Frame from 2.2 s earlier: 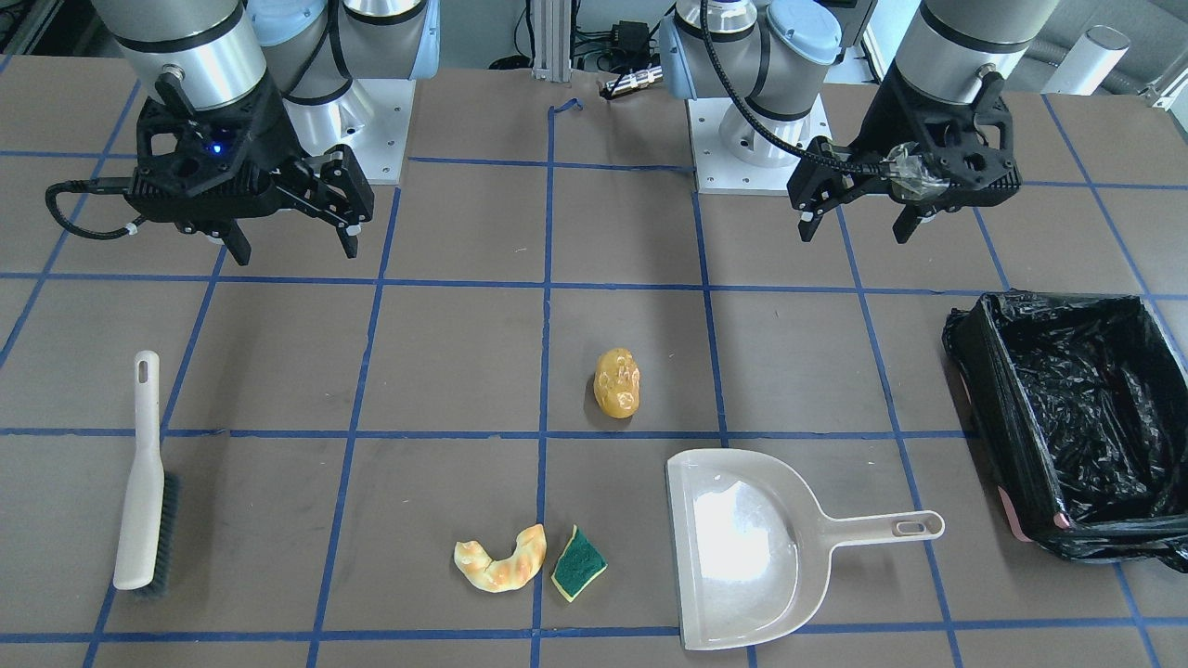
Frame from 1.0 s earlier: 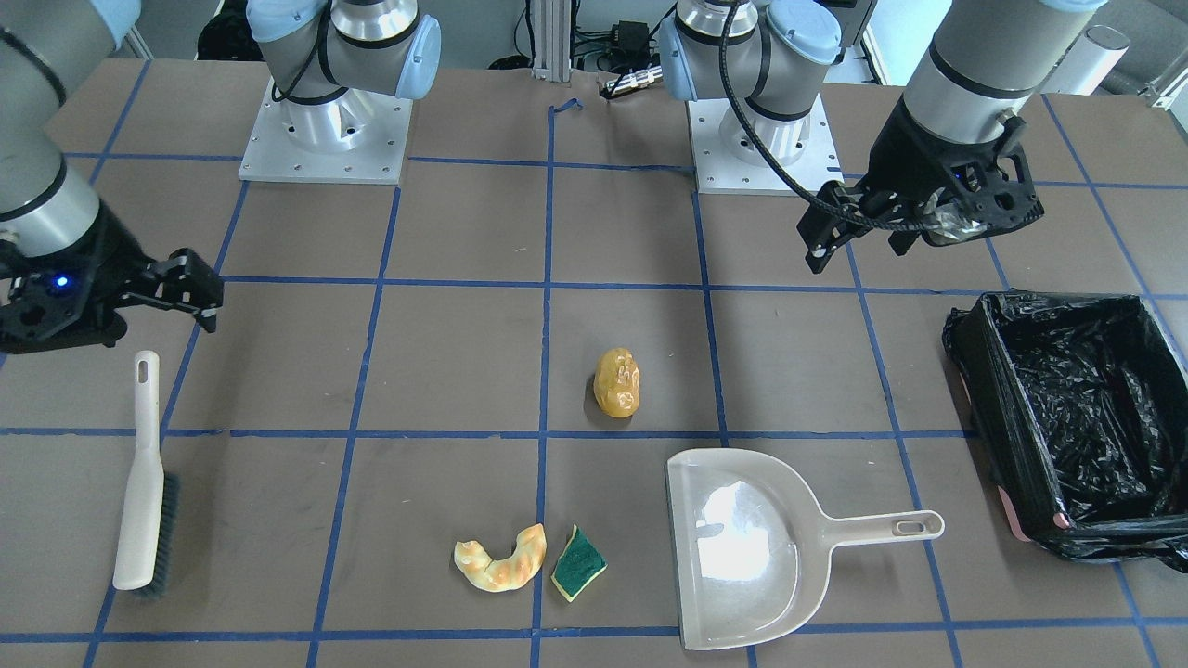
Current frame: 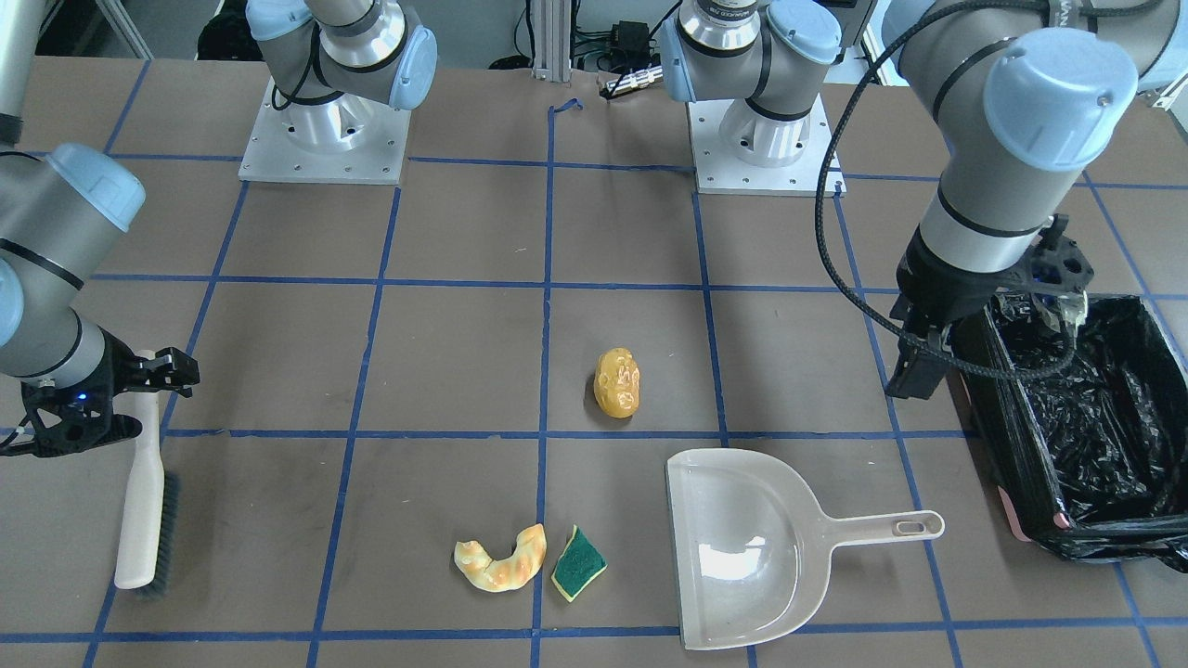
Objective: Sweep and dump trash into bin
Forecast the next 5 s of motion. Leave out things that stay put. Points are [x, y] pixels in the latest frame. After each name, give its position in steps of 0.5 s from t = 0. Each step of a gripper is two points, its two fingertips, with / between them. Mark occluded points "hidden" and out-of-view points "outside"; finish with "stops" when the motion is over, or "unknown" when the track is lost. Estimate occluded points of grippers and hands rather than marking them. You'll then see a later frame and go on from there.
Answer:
white hand brush: [143, 486] [156, 486] [170, 486] [181, 490] [228, 496] [322, 506] [416, 515] [452, 520] [486, 524] [563, 536] [624, 541]
curved croissant: [501, 562] [501, 562] [501, 562] [501, 562] [501, 562] [501, 562] [501, 562] [520, 563] [539, 564] [613, 560] [669, 555]
green and yellow sponge: [579, 564] [579, 564] [579, 564] [579, 564] [579, 564] [579, 564] [579, 564] [589, 563] [599, 562] [660, 541] [704, 526]
robot's left gripper: [901, 337]/[900, 408] [890, 418]/[901, 492] [886, 469]/[902, 544] [884, 504]/[898, 579] [875, 513]/[889, 586] [872, 519]/[885, 584] [878, 546]/[884, 573] [897, 541]/[903, 569] [890, 537]/[898, 565] [874, 538]/[882, 565] [872, 538]/[880, 565]
robot's right gripper: [186, 391]/[112, 408] [182, 389]/[132, 400] [171, 387]/[149, 393] [196, 380]/[172, 381] [307, 384]/[284, 382] [422, 399]/[400, 394] [474, 404]/[454, 399] [490, 404]/[470, 400] [531, 422]/[511, 419] [588, 433]/[568, 431] [649, 440]/[628, 439]

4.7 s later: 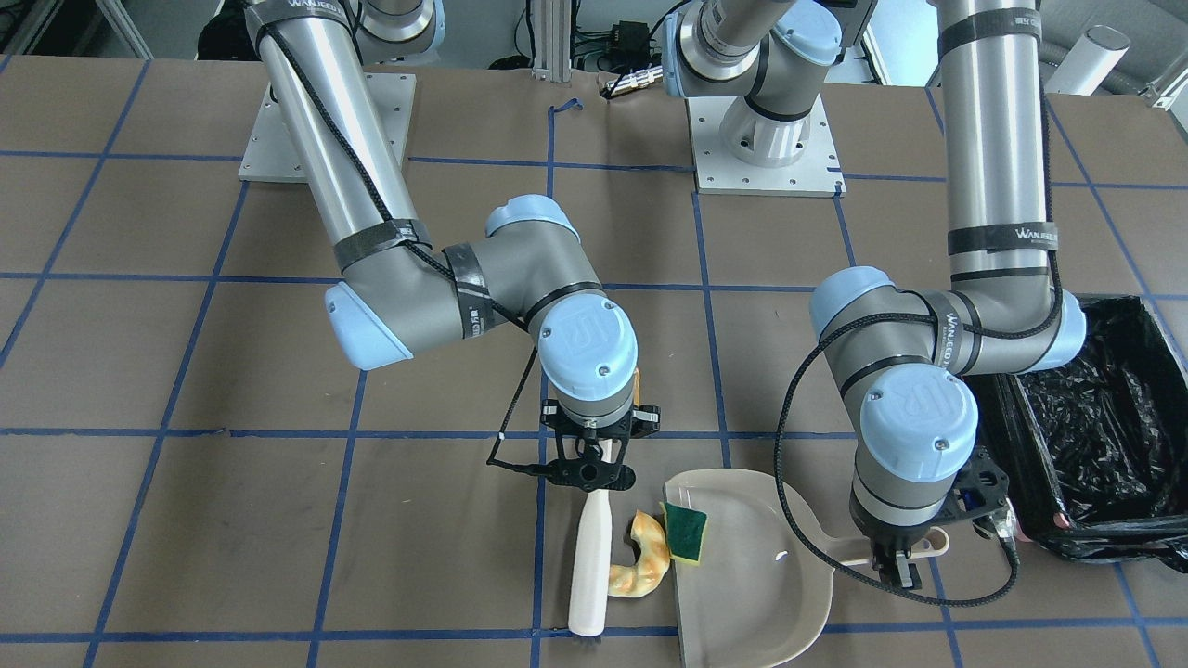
white hand brush: [592, 540] [639, 542] [687, 543] [667, 544] [632, 545] [531, 462] [483, 384] [494, 322] [525, 309] [556, 326] [601, 348]
white dustpan: [763, 566] [762, 566] [761, 566] [760, 566] [759, 566] [759, 524] [756, 477] [749, 429] [741, 411] stops
brown oval potato: [616, 382] [616, 382] [616, 382] hidden hidden [616, 382] [616, 382] [616, 382] [616, 382] [616, 382] [647, 398]
curved croissant: [642, 559] [682, 553] [722, 547] [720, 546] [709, 546] [710, 503] [707, 456] [701, 412] [695, 393] [690, 391] [702, 403]
green and yellow sponge: [685, 533] [714, 522] [742, 512] [745, 512] [741, 514] [744, 476] [742, 432] [734, 388] [726, 372] stops
robot's left gripper: [873, 538]/[881, 565] [872, 538]/[880, 565] [870, 539]/[878, 565] [870, 539]/[878, 565] [869, 538]/[877, 565] [873, 514]/[879, 540] [863, 456]/[868, 480] [844, 402]/[849, 424] [832, 386]/[837, 406] stops
robot's right gripper: [609, 434]/[589, 432] [664, 440]/[643, 439] [706, 426]/[686, 426] [695, 424]/[675, 425] [627, 420]/[605, 422] [525, 357]/[503, 357] [490, 267]/[469, 264] [528, 228]/[509, 224] [558, 226]/[541, 222] [579, 246]/[562, 243] [619, 265]/[601, 262]

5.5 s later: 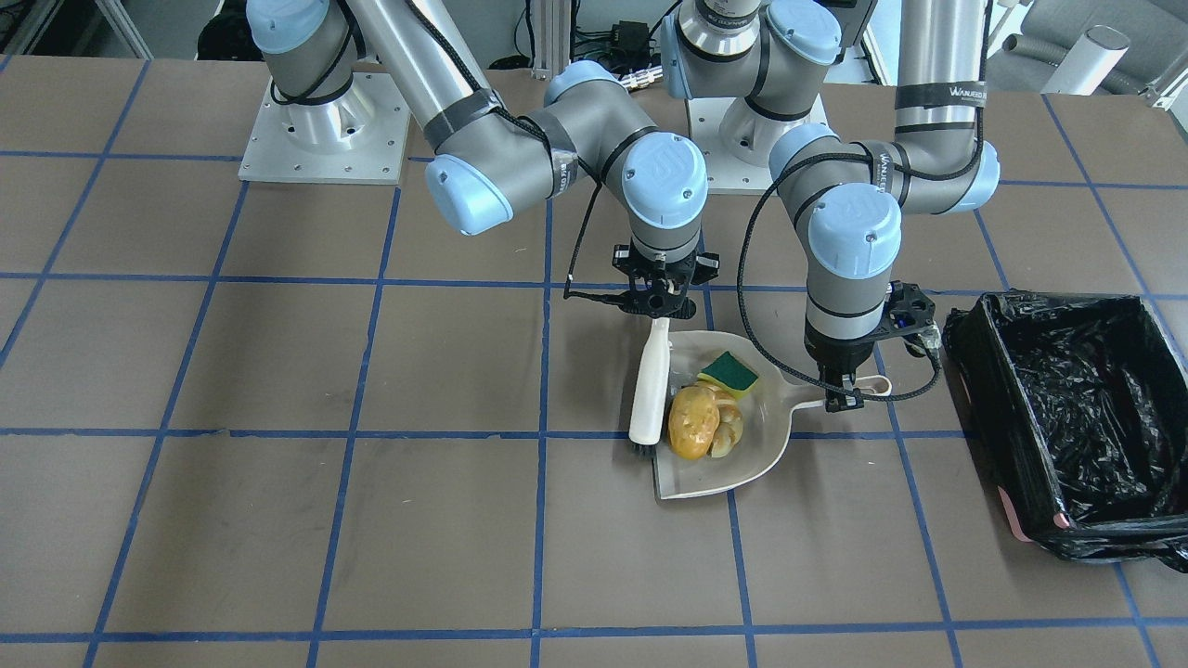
white hand brush: [651, 369] [650, 378] [649, 386] [564, 414] [406, 459] [255, 501] [210, 502] [165, 504] [122, 505] stops
white dustpan: [731, 412] [733, 415] [734, 418] [739, 413] [745, 400] [758, 387] [865, 366] [972, 345] [1078, 325] [1147, 330] [1176, 348]
brown oval potato: [692, 421] [703, 434] [713, 447] [722, 448] [730, 438] [744, 427] [851, 406] [958, 386] [1063, 366] [1132, 366] [1162, 381]
curved croissant: [720, 419] [728, 426] [737, 433] [744, 428] [750, 414] [762, 400] [867, 380] [971, 360] [1074, 342] [1149, 347] [1177, 362]
green and yellow sponge: [728, 375] [729, 379] [731, 382] [735, 376] [741, 360] [753, 344] [858, 328] [963, 311] [1067, 295] [1145, 302] [1176, 318]
robot's left gripper: [827, 388]/[833, 409] [827, 389]/[833, 409] [830, 394]/[836, 415] [829, 394]/[836, 415] [825, 382]/[831, 405] [899, 373]/[907, 398] [1047, 363]/[1057, 387] [1162, 335]/[1171, 358] outside outside outside
robot's right gripper: [675, 283]/[657, 281] [703, 297]/[684, 295] [673, 301]/[654, 300] [596, 316]/[576, 314] [439, 362]/[417, 361] [245, 405]/[221, 403] [148, 423]/[124, 423] [159, 408]/[137, 408] [157, 413]/[133, 413] [169, 417]/[113, 416] [165, 425]/[86, 423]

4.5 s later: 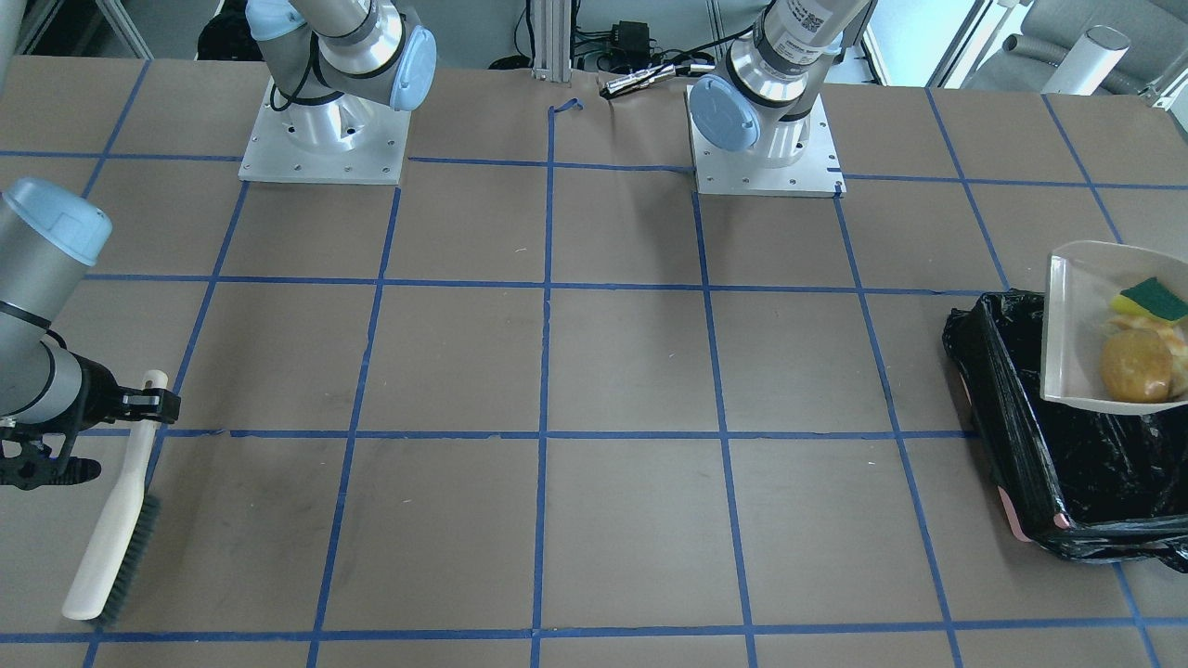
white dustpan: [1151, 330] [1178, 349] [1186, 368] [1186, 388] [1186, 399] hidden hidden hidden hidden [1173, 403] [1095, 399]
brown oval potato: [1136, 366] [1163, 382] [1152, 401] [1118, 421] [1100, 432] [1102, 432] [1103, 432] [1104, 432] [1104, 432] [1104, 432] hidden
curved croissant: [1153, 347] [1178, 363] [1143, 384] [1071, 406] [1032, 421] [1035, 425] [1038, 428] [1039, 430] [1039, 430] [1039, 430] hidden
green and yellow sponge: [1149, 302] [1177, 319] [1184, 340] [1177, 365] [1173, 379] hidden hidden hidden [1136, 479] stops
robot's right gripper: [169, 417]/[113, 416] [163, 426]/[84, 424] [126, 405]/[30, 404] [182, 310]/[75, 308] [320, 263]/[218, 263] [348, 269]/[248, 272] stops

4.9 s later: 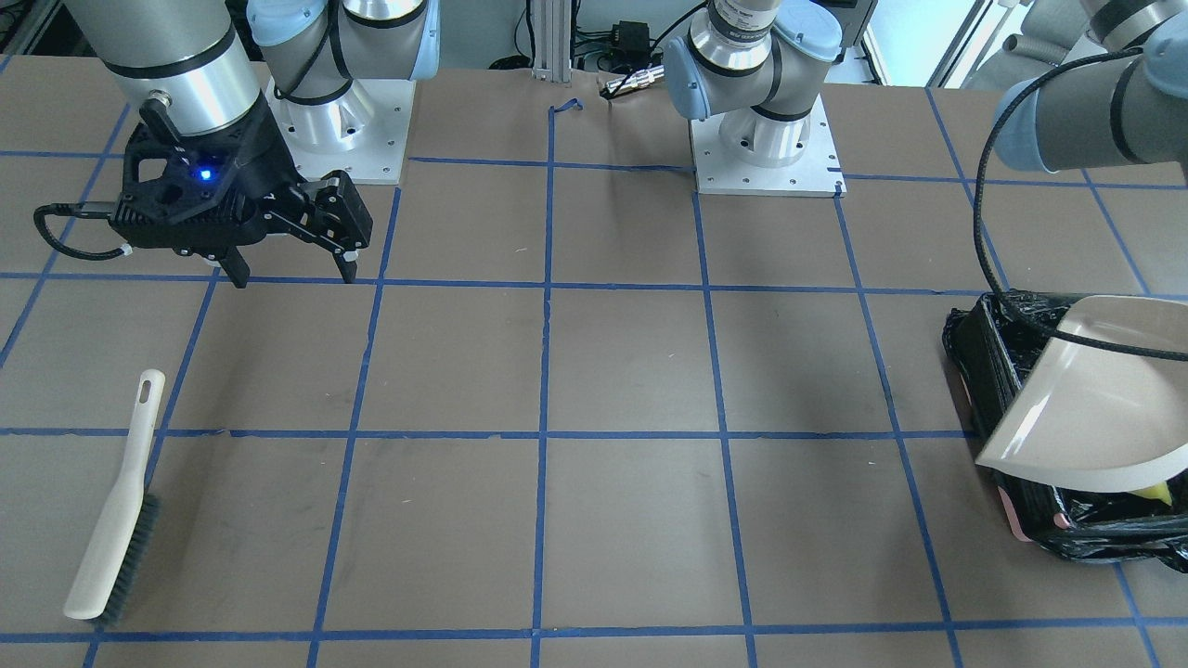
white dustpan: [1112, 395] [975, 426] [882, 453] [830, 489] [786, 526] [773, 532] [769, 533] [769, 533] [774, 533] [780, 534] [783, 534]
robot's left gripper: outside [1144, 428]/[1144, 456] [1009, 458]/[1015, 485] [937, 487]/[945, 513] [894, 508]/[902, 534] [880, 516]/[888, 542] [875, 512]/[882, 538] [875, 515]/[882, 541] [884, 525]/[891, 551] [882, 525]/[888, 551] [902, 514]/[910, 549]

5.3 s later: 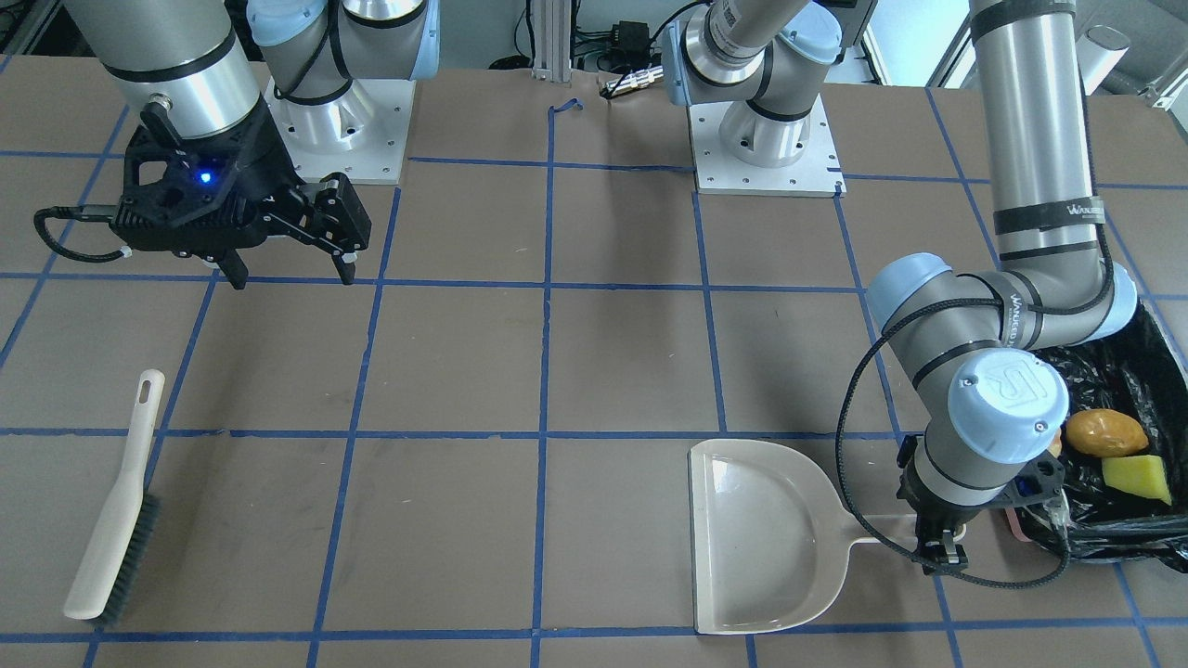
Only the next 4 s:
robot's left gripper: [908, 496]/[924, 560] [922, 473]/[928, 550] [924, 419]/[904, 487] [878, 371]/[818, 411] [808, 332]/[735, 357] [828, 295]/[742, 297] [837, 241]/[748, 233] [837, 234]/[748, 224] [842, 241]/[754, 232]

